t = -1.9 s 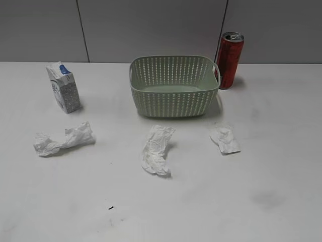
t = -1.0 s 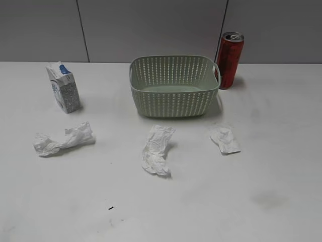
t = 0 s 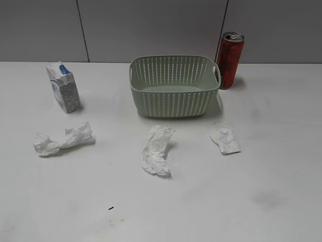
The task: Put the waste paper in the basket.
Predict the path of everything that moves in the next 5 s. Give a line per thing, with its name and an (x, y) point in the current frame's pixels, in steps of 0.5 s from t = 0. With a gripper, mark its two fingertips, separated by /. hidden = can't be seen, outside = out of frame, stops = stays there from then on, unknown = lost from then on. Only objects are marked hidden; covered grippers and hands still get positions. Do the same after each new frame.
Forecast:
twisted white tissue: (64, 140) (64, 140) (64, 140) (64, 140) (64, 140) (64, 140) (63, 138) (75, 105) (94, 57) (112, 19) (134, 51)
robot's left gripper: outside outside outside outside (20, 102)/(44, 117) (51, 129)/(70, 141) (53, 146)/(70, 157) (64, 146)/(64, 146) (69, 114)/(69, 114) (127, 4)/(127, 4) (175, 28)/(175, 28)

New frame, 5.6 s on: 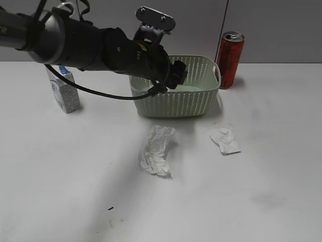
robot's left gripper: (162, 63)/(185, 76) (146, 38)/(170, 50) (53, 44)/(77, 53) outside/(25, 72) outside outside outside outside stops
robot's right gripper: outside outside outside outside outside outside outside (311, 100)/outside (239, 113)/(265, 106) (219, 142)/(239, 131) (215, 140)/(235, 128)

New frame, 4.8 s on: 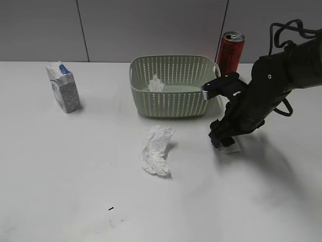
small white tissue: (225, 140) (225, 140) (225, 140) (228, 131) (226, 87) (201, 91) (176, 95) (173, 97) (172, 98) stops
robot's left gripper: outside outside outside outside outside outside outside outside outside outside outside/(1, 105)
robot's right gripper: (217, 143)/(237, 131) (215, 139)/(233, 129) (215, 144)/(231, 135) (229, 141)/(229, 141) (219, 68)/(219, 68) (186, 43)/(187, 43) (173, 76)/(195, 63) (185, 80)/(208, 68) (264, 105)/(290, 98) outside outside

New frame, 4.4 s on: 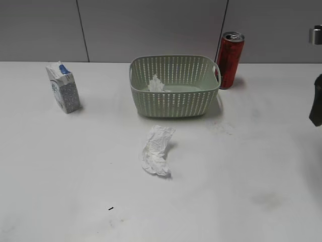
large crumpled white tissue: (157, 150) (157, 150) (157, 150) (157, 150) (157, 150) (158, 152) (159, 154) (168, 117) (192, 43) (174, 61) (153, 88)
robot's left gripper: outside outside (75, 81)/(93, 106) (133, 116)/(146, 139) (145, 143)/(156, 165) (151, 146)/(161, 168) (153, 158)/(157, 166) (158, 136)/(160, 139) (188, 44)/(190, 47) (155, 59)/(170, 77) (143, 45)/(161, 63)
robot's right gripper: (320, 120)/outside outside outside outside outside stops

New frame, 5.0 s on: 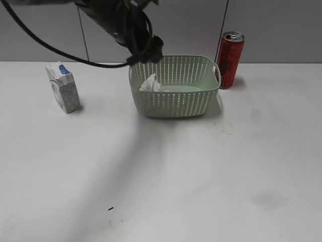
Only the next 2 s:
robot's left gripper: (138, 40)/(157, 58) (24, 49)/(49, 58) outside outside outside

